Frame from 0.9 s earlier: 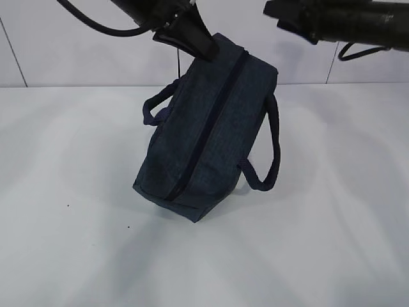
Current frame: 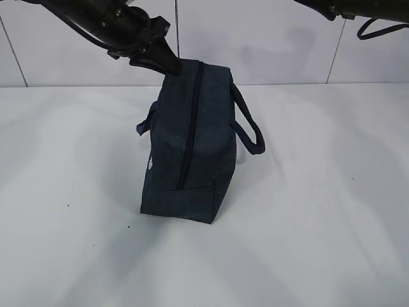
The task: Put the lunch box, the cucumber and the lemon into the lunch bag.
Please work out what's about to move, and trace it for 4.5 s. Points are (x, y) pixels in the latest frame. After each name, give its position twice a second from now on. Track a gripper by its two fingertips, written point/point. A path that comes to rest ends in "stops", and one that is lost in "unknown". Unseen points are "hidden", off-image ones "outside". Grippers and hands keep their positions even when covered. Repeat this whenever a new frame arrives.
robot's left gripper: (179, 70)/(180, 70) (154, 81)/(170, 77) (142, 30)/(157, 25) outside outside outside stops

